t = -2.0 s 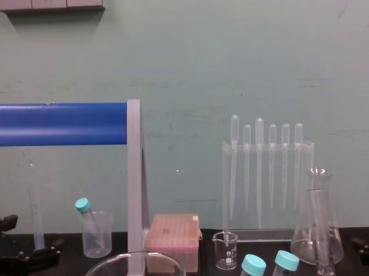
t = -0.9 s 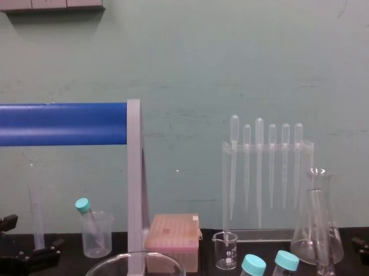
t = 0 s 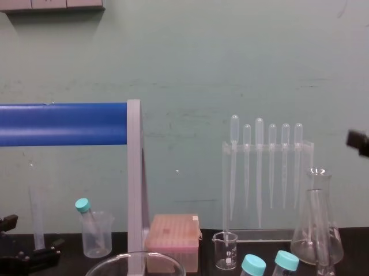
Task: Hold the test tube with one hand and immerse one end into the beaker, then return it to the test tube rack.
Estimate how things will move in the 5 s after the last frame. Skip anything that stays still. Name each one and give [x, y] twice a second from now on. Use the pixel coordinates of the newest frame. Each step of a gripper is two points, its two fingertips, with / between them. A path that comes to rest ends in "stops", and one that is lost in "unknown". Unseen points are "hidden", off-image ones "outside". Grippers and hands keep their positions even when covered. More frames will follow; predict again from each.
glass test tube: [325, 262] [325, 262] [325, 262] [325, 262] [325, 262] [325, 262] [325, 262] [325, 262] [326, 262] [327, 251] [327, 225]
right gripper: [348, 138]/[368, 126] [318, 150]/[345, 136] [308, 191]/[334, 175] [301, 203]/[329, 186] [294, 214]/[324, 197] [289, 223]/[320, 206] [292, 220]/[315, 206] [294, 218]/[310, 207] [297, 216]/[307, 207] [299, 203]/[307, 196] [300, 173]/[308, 167]

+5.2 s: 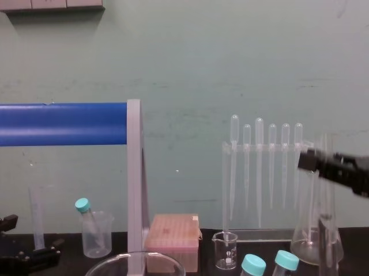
glass test tube: [327, 214] [309, 183] [294, 187] [294, 188] [295, 188] [295, 188] [292, 185] [269, 168] [215, 148] [166, 143] [141, 181]
right gripper: [300, 160]/[308, 156] [288, 127]/[297, 122] [273, 134]/[283, 129] [273, 135]/[282, 129] [273, 135]/[283, 129] [273, 135]/[283, 129] [271, 132]/[280, 127] [250, 113]/[259, 109] [194, 87]/[202, 82] [141, 74]/[149, 70] [111, 113]/[118, 108]

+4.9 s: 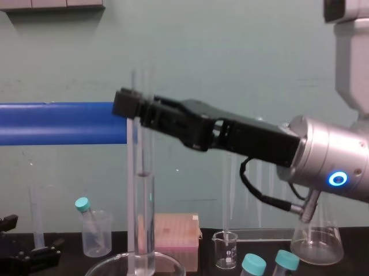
glass test tube: [144, 172] [130, 214] [130, 225] [130, 237] [129, 248] stops
right gripper: [115, 103]/[122, 98] [96, 153]/[104, 147] [95, 167]/[102, 160] [94, 180]/[101, 173] [93, 194]/[99, 186] stops

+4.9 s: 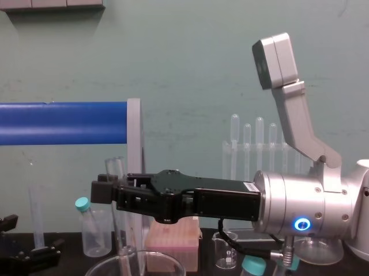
glass test tube: [127, 247] [127, 247] [127, 247] [127, 247] [127, 247] [127, 247] [127, 247] [127, 247] [127, 247] [127, 247] [126, 239]
right gripper: [92, 192]/[99, 184] [92, 192]/[99, 184] [92, 192]/[99, 184] [92, 192]/[99, 184] [92, 192]/[99, 184] [92, 192]/[99, 184] [92, 192]/[99, 184] [92, 192]/[99, 184] [92, 192]/[99, 184] [92, 192]/[99, 184] [93, 182]/[100, 174]

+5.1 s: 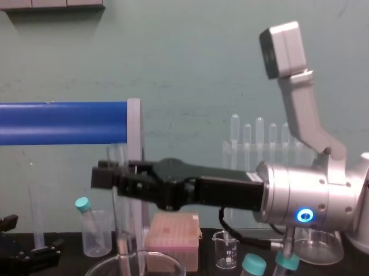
glass test tube: [126, 236] [159, 137] [248, 137] [336, 138] [346, 170] [337, 204] [332, 216] [326, 230] [321, 250] [321, 254] [319, 258]
right gripper: [93, 178]/[100, 170] [135, 69]/[142, 65] [225, 70]/[233, 66] [315, 71]/[323, 68] [322, 107]/[330, 103] [311, 146]/[318, 142] [304, 160]/[311, 156] [298, 178]/[304, 173] [292, 202]/[298, 197] [291, 207]/[297, 201] [288, 207]/[297, 199]

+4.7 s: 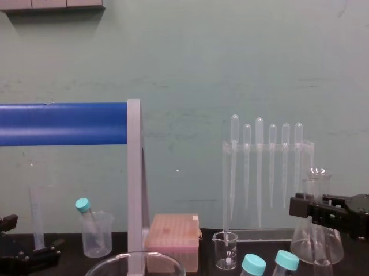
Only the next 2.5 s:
glass test tube: [321, 254] [318, 261] stops
right gripper: [291, 206]/[297, 201] [285, 207]/[298, 197] [284, 210]/[302, 195] [290, 102]/[315, 90] [328, 179]/[364, 173] [330, 228]/[366, 223]

